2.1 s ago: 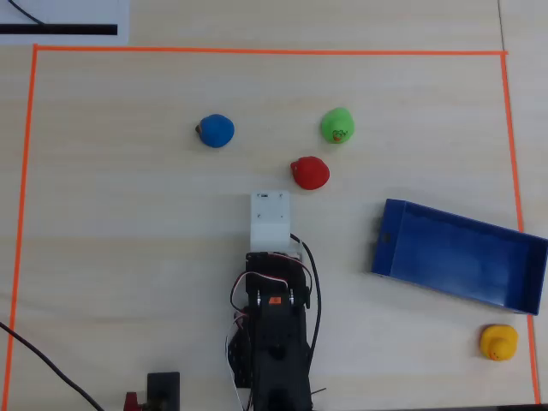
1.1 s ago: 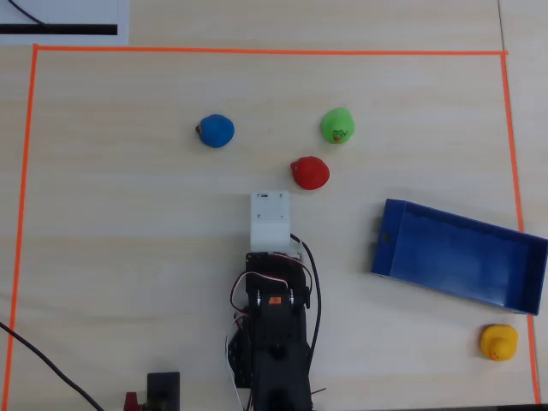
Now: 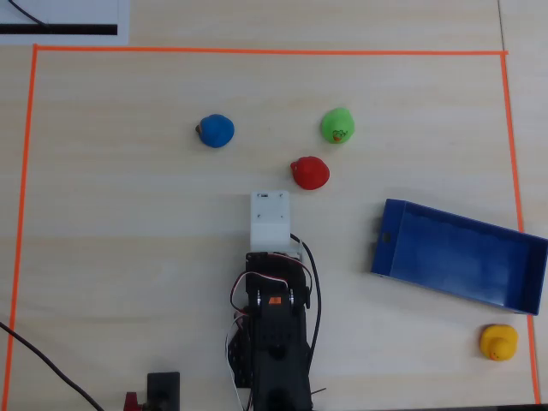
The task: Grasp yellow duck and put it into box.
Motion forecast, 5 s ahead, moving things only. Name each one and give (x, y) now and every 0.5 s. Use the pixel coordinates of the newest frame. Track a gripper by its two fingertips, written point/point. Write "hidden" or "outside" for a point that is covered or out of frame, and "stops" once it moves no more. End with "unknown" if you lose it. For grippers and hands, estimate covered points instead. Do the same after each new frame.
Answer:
gripper: (271, 255)/(271, 255) (270, 255)/(270, 255) (269, 255)/(269, 255) (279, 238)/(279, 238) (350, 170)/(349, 170) outside (516, 404)/(546, 374) outside/(512, 377) (499, 388)/(523, 345) (488, 386)/(509, 344) (477, 381)/(497, 341)

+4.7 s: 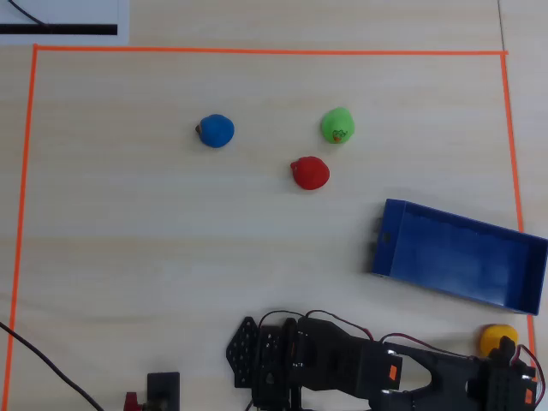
yellow rubber duck: (498, 342) (498, 342) (498, 342) (498, 341) hidden hidden hidden (494, 271) hidden hidden hidden
gripper: (480, 386)/(501, 346) (485, 372)/(503, 331) (495, 367)/(513, 327) (487, 356)/(501, 321) (494, 346)/(497, 339) (504, 388)/(508, 383) (537, 298)/(540, 291) (495, 275)/(496, 268) (498, 263)/(501, 246) (501, 257)/(504, 234) (500, 259)/(506, 223)

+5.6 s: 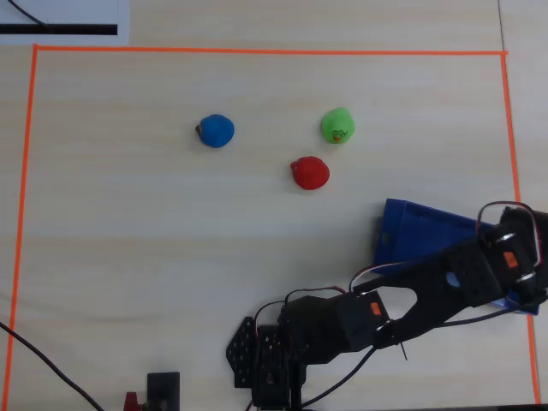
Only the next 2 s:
gripper: (531, 235)/(531, 235) (336, 197)/(336, 197) (274, 257)/(274, 257) (265, 256)/(265, 256) (267, 256)/(263, 256)

